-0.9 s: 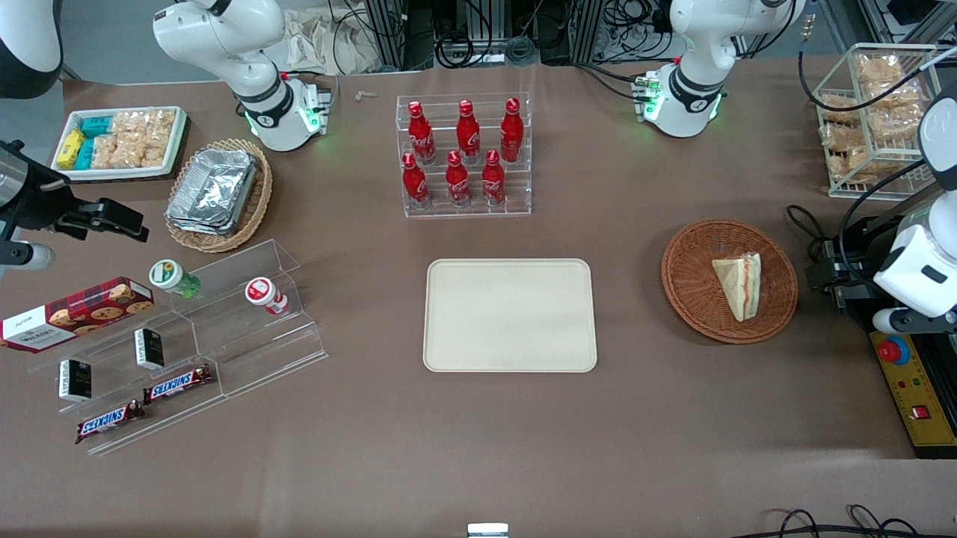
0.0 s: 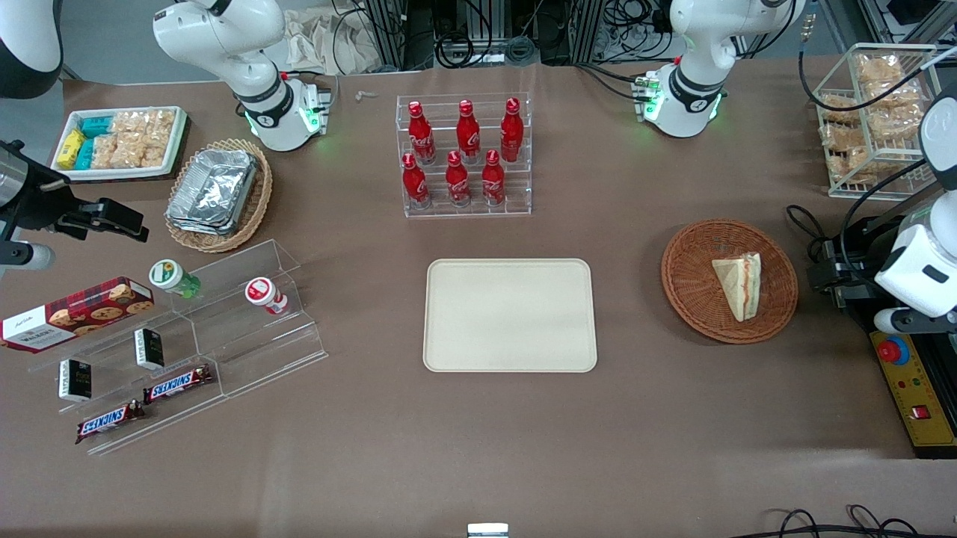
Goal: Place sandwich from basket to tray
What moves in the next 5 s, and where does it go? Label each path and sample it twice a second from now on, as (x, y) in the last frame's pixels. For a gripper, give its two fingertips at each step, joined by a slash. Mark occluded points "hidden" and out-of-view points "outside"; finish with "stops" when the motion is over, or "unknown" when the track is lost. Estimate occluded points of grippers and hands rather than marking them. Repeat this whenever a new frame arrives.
wrapped triangular sandwich: (739, 284) (739, 284) (739, 284) (739, 284) (739, 284) (739, 284) (739, 284) (739, 284) (737, 285) (740, 290) (699, 297)
gripper: (814, 287)/(877, 283) (814, 286)/(876, 282) (814, 284)/(876, 280) (795, 272)/(849, 267) (760, 263)/(805, 255) (739, 275)/(778, 263) (734, 282)/(770, 267) (728, 285)/(762, 268) (734, 283)/(748, 275) (740, 283)/(747, 279) (720, 292)/(727, 288)

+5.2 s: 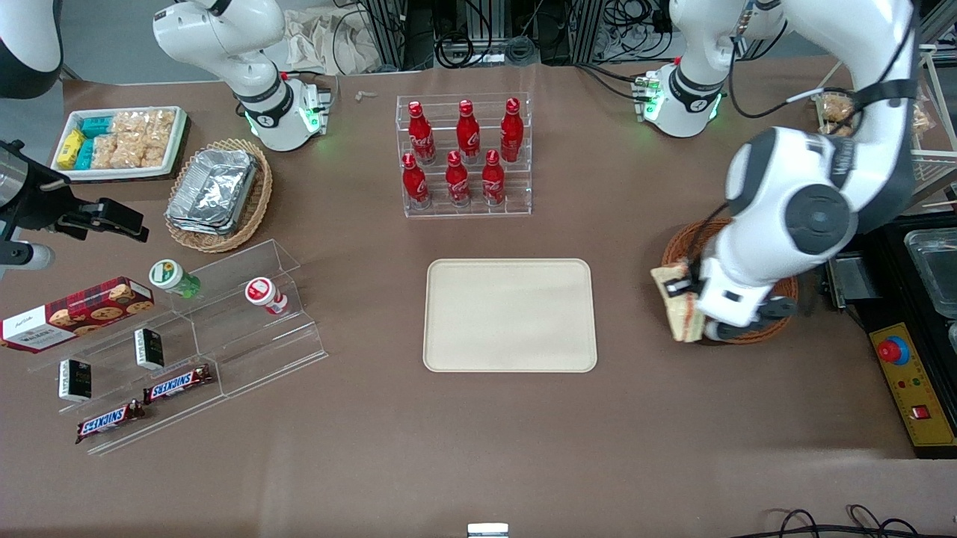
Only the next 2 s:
wrapped triangular sandwich: (679, 300) hidden hidden hidden (570, 317)
gripper: (683, 291)/(691, 288) (599, 288)/(607, 287) (570, 304)/(577, 302) (564, 311)/(587, 306) (606, 323)/(649, 310)

